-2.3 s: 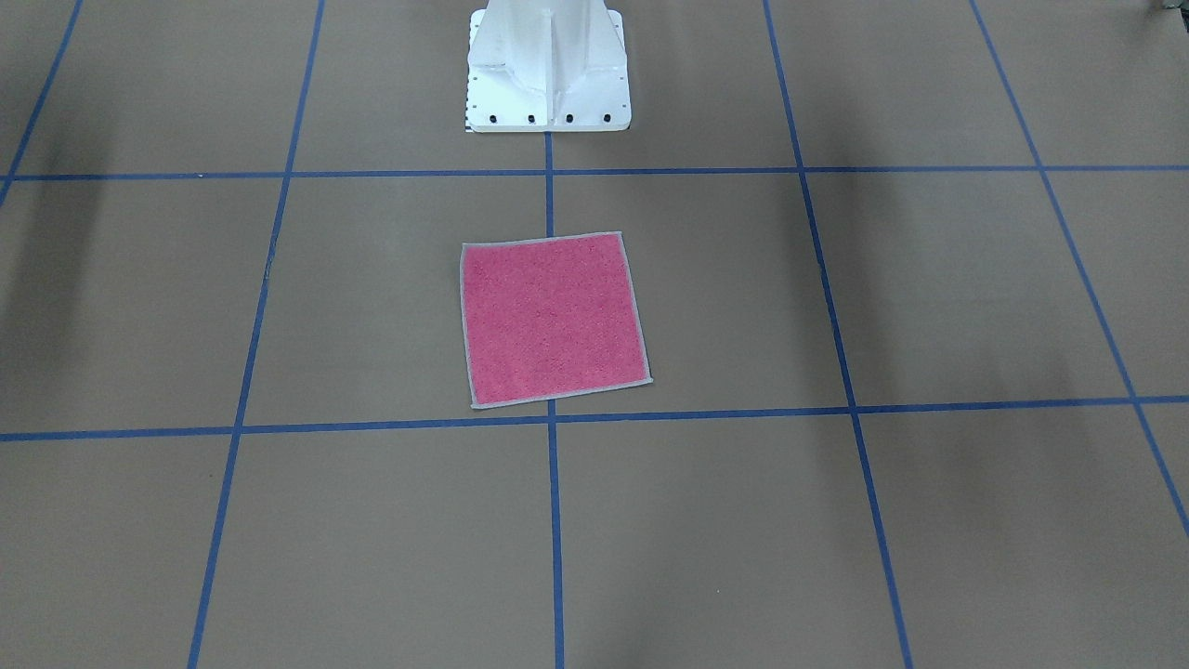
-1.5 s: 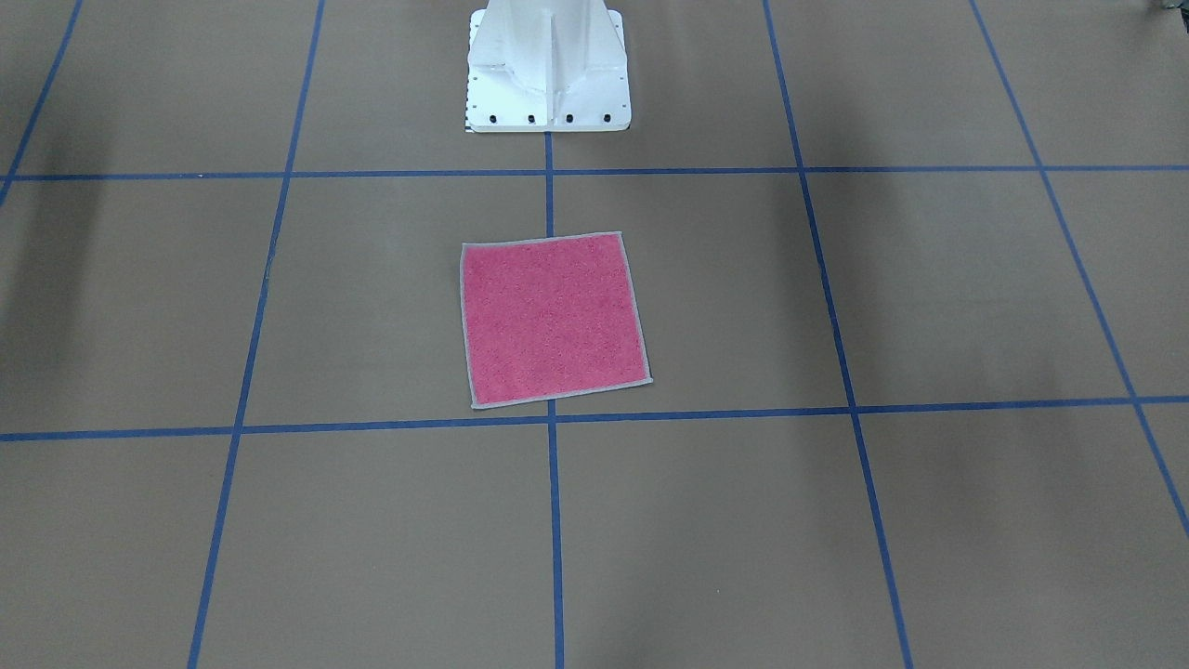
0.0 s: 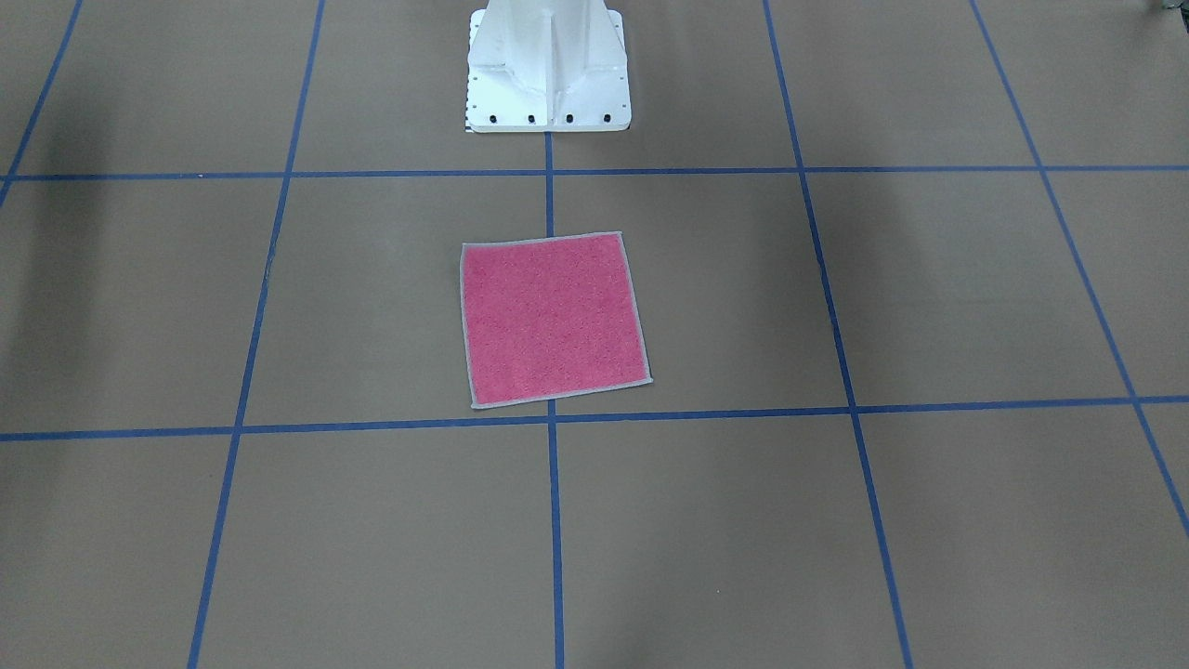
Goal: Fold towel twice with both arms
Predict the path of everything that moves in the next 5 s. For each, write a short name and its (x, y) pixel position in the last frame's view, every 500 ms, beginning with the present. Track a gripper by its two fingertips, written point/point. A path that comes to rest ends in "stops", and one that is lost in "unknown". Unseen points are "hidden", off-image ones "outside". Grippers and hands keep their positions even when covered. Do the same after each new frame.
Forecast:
robot's left gripper: outside (1153, 283)/(1079, 260) (1001, 280)/(943, 263) (842, 283)/(788, 277) (759, 271)/(706, 267) (724, 261)/(673, 257) (714, 258)/(662, 254) (713, 258)/(662, 254) (679, 250)/(635, 248) (639, 253)/(610, 253) (627, 255)/(596, 256)
robot's right gripper: outside (9, 231)/outside (219, 263)/(158, 261) (355, 253)/(308, 244) (432, 243)/(394, 224) (479, 238)/(442, 218) (486, 253)/(462, 237) (478, 251)/(467, 244) stops

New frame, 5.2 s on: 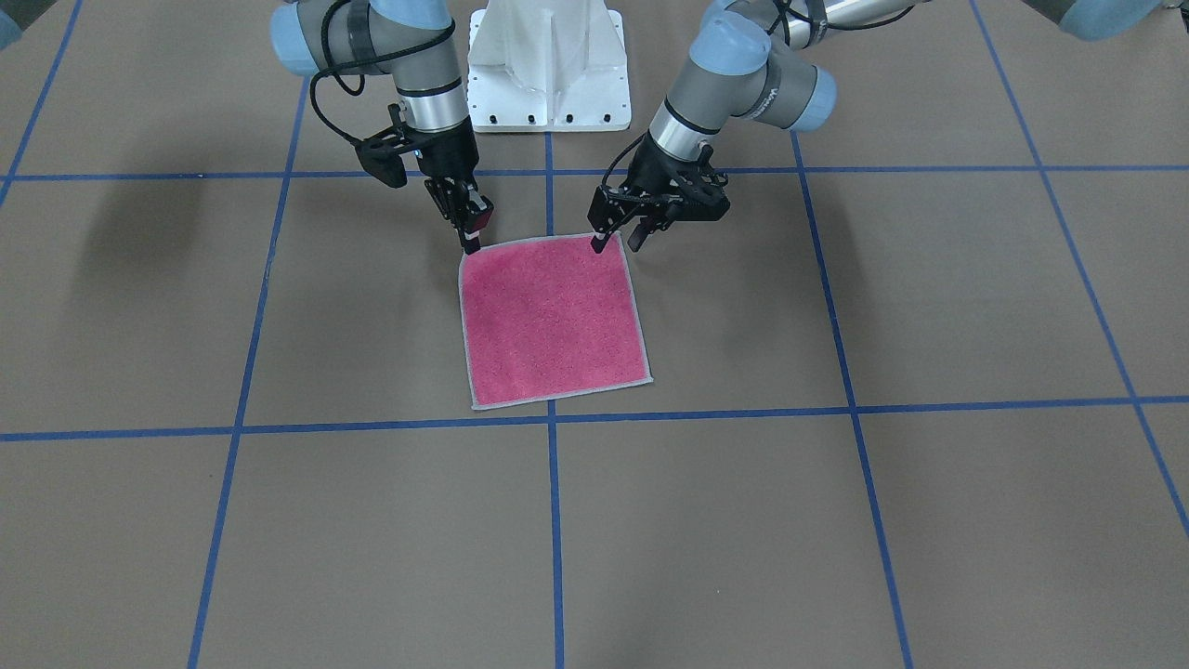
robot's left gripper: (627, 253)/(594, 254) (625, 245)/(589, 246) (623, 240)/(587, 240) (620, 239)/(585, 239) (618, 242)/(585, 242) (616, 242)/(584, 242) (610, 240)/(583, 240) (599, 234)/(572, 234) (585, 229)/(557, 229) stops

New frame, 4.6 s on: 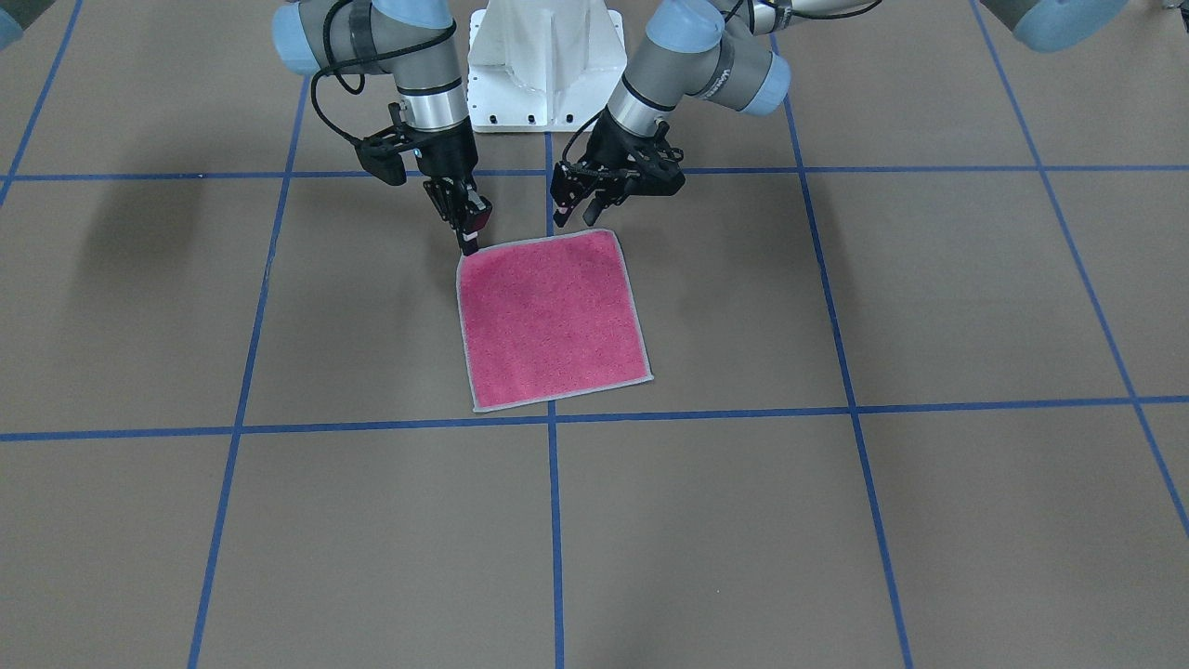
robot's left gripper: (583, 227)/(555, 228) (581, 221)/(550, 222) (581, 226)/(551, 227) (583, 233)/(557, 234) (595, 239)/(569, 241) (596, 240)/(578, 241) (594, 239)/(582, 240) (602, 241)/(587, 242) (614, 236)/(600, 237) stops

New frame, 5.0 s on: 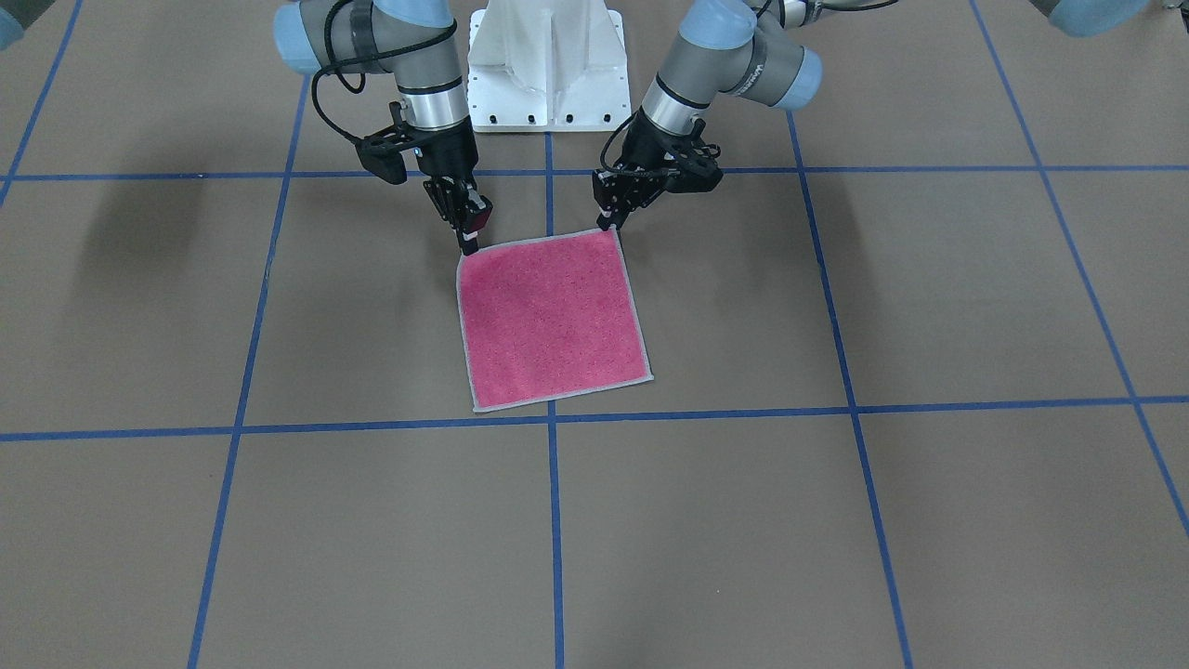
robot's left gripper: (610, 231)/(598, 232) (606, 233)/(606, 233) (606, 224)/(606, 224) (608, 215)/(608, 215) (620, 236)/(620, 236) (612, 272)/(612, 272) (616, 298)/(616, 298) (613, 319)/(613, 319) (613, 325)/(613, 325) (616, 330)/(616, 330) (631, 328)/(599, 333)
robot's right gripper: (470, 253)/(470, 253) (471, 252)/(471, 252) (481, 229)/(480, 229) (486, 196)/(485, 196) (465, 232)/(465, 232) (456, 261)/(455, 261) (447, 294)/(447, 294) (450, 320)/(450, 320) (460, 349)/(460, 348) (462, 363)/(462, 363) (471, 378)/(447, 364)

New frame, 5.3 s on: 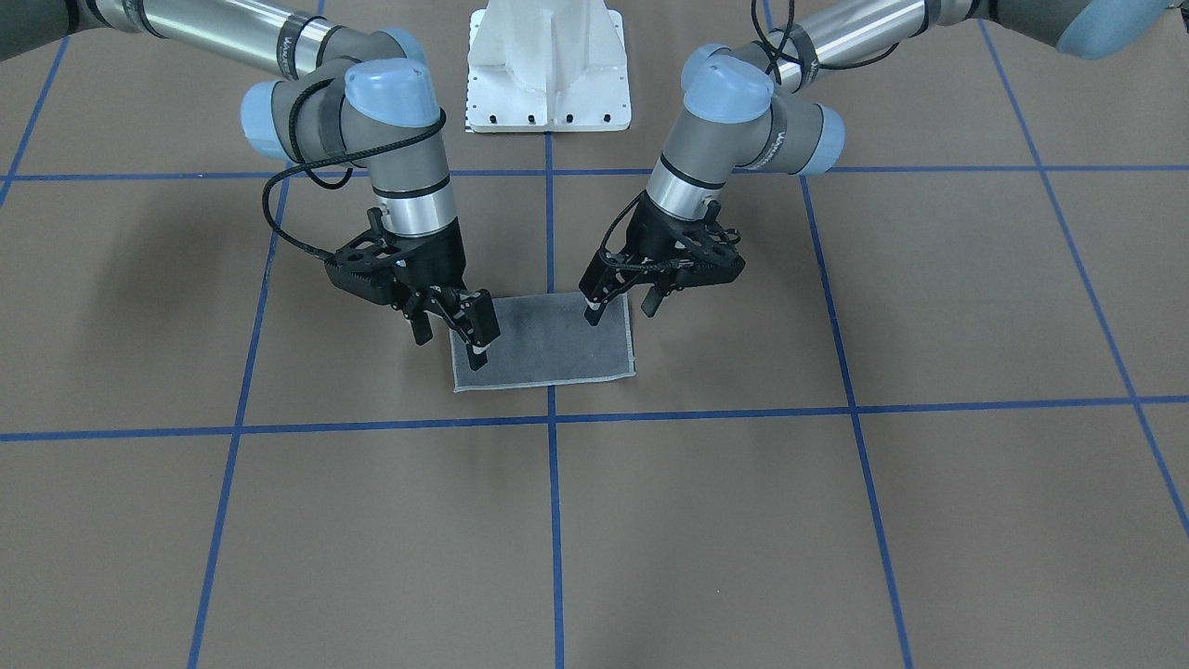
pink and grey towel: (542, 340) (542, 340) (542, 340) (542, 340) (542, 340) (542, 340) (542, 340) (559, 337) (595, 332) (629, 338) (637, 339)
robot's left gripper: (643, 318)/(591, 325) (650, 308)/(601, 315) (631, 291)/(594, 302) (617, 290)/(593, 303) (620, 292)/(596, 305) (624, 294)/(601, 307) (622, 298)/(605, 307) (620, 302)/(619, 303) (667, 302)/(666, 302) (728, 320)/(727, 320) (680, 308)/(679, 308)
robot's right gripper: (476, 369)/(430, 346) (409, 367)/(349, 349) (357, 372)/(290, 360) (354, 371)/(287, 360) (355, 371)/(288, 360) (356, 371)/(288, 360) (356, 370)/(289, 360) (355, 371)/(288, 360) (342, 372)/(274, 361) (262, 375)/(191, 365) (228, 376)/(155, 366)

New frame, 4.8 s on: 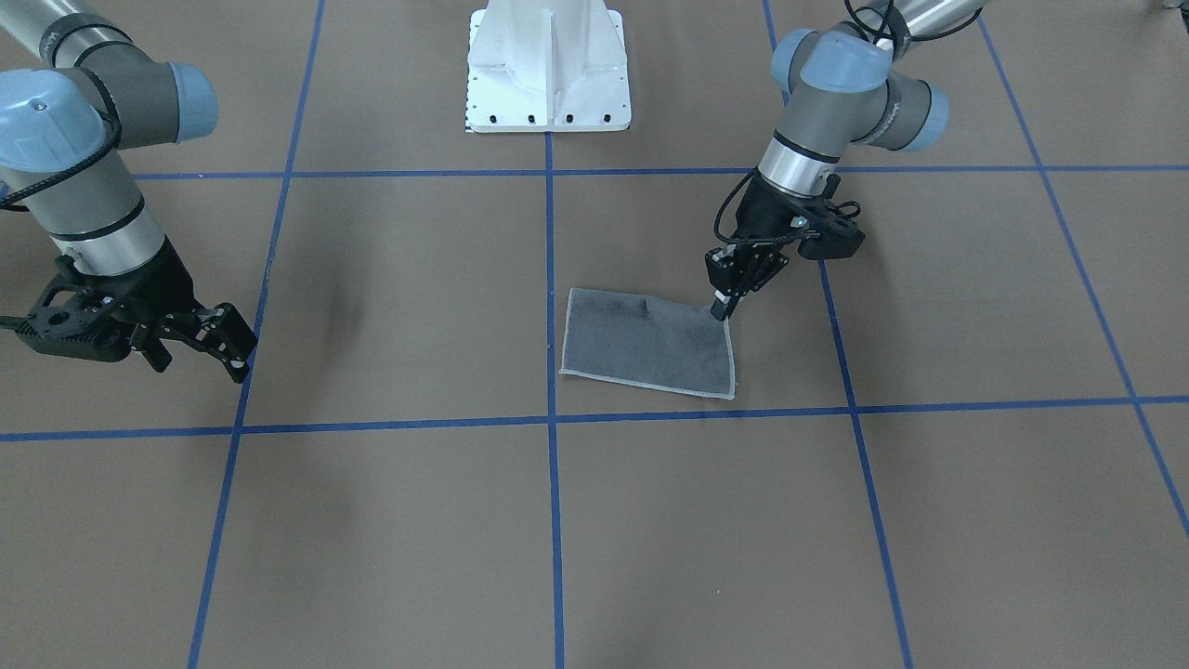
pink and grey towel: (646, 342) (627, 336) (607, 329) (587, 323) stops
robot's left gripper: (719, 320)/(719, 320) (626, 290)/(626, 290) (559, 285)/(558, 285) (557, 293)/(545, 293) (615, 303)/(555, 295) (827, 340)/(763, 323) (1117, 335)/(1039, 310) outside outside outside outside
robot's right gripper: (244, 375)/(172, 365) (221, 377)/(148, 367) (218, 378)/(144, 367) (219, 378)/(146, 368) (196, 373)/(121, 366) (19, 349)/outside outside outside outside stops

